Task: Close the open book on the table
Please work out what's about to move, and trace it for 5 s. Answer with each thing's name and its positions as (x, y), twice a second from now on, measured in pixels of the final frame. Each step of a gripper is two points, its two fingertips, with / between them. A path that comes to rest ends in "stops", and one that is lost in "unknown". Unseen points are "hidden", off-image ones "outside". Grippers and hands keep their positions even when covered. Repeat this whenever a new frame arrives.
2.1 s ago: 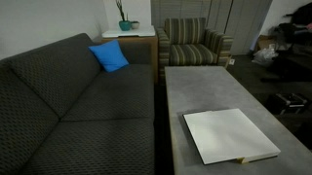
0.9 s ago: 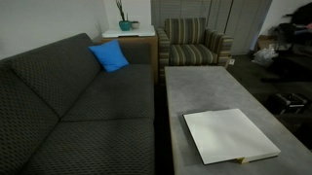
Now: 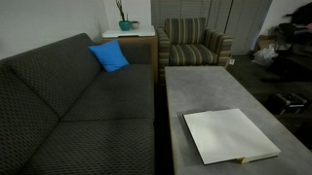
gripper: outside outside outside outside outside (286, 19)/(258, 22) (275, 28)/(249, 31) (251, 47)/(230, 49) (216, 66)/(201, 69) (208, 75)/(193, 79) (208, 96)/(191, 100)

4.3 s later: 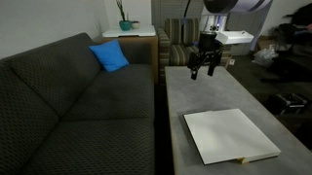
gripper: (208, 75)/(194, 79) (209, 83)/(193, 87) (205, 106)/(188, 110) (205, 104)/(188, 108) (205, 104)/(188, 108) (205, 104)/(188, 108) (204, 105)/(187, 109) (202, 106)/(186, 110) (200, 106)/(184, 110) (195, 115)/(180, 120) (193, 121)/(177, 125)

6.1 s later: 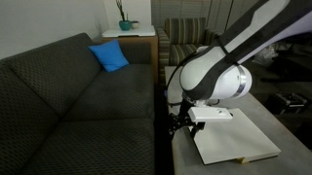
gripper: (190, 137)/(171, 138) (190, 138)/(171, 140) (193, 143)/(173, 145) (193, 144)/(174, 146) (193, 144)/(174, 146) (193, 143)/(174, 145) (193, 144)/(173, 145) (193, 145)/(173, 147) (192, 153)/(179, 154) (193, 162)/(192, 162) (199, 164)/(199, 165)

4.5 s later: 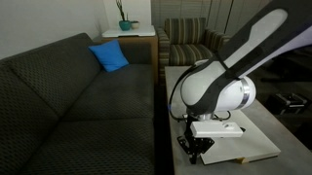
hardcover book with yellow spine: (228, 135) (229, 135) (231, 133) (234, 130) (240, 128) (242, 127) (248, 125) (259, 123) (264, 122) (257, 124) (253, 125)
gripper: (193, 162)/(191, 162) (199, 164)/(199, 164) (200, 164)/(200, 164) (199, 149)/(199, 149) (206, 140)/(206, 140) (208, 136)/(208, 136) (217, 128)/(216, 128) (234, 129)/(234, 129) (252, 120)/(252, 120) (279, 131)/(279, 131) (244, 135)/(243, 135)

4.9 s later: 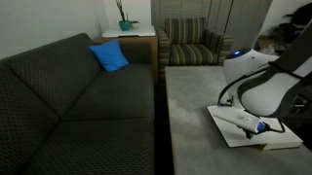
hardcover book with yellow spine: (253, 125) (253, 125) (253, 125) (253, 125) (253, 125) (253, 125) (254, 125) (258, 123) (261, 122) (264, 121) (268, 120)
gripper: (249, 137)/(249, 136) (207, 126)/(207, 126) (186, 133)/(186, 133) (197, 143)/(196, 143) (210, 148)/(210, 148) (218, 150)/(218, 150) (228, 151)/(228, 151) (234, 145)/(234, 144) (237, 135)/(236, 135) (249, 129)/(249, 129) (261, 123)/(261, 123)

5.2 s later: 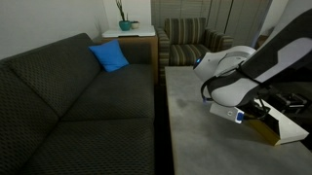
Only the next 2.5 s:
gripper: (265, 120)/(264, 120) (275, 114)/(275, 114) outside (305, 131)/(305, 131) (270, 117)/(268, 116) (263, 118)/(246, 114)

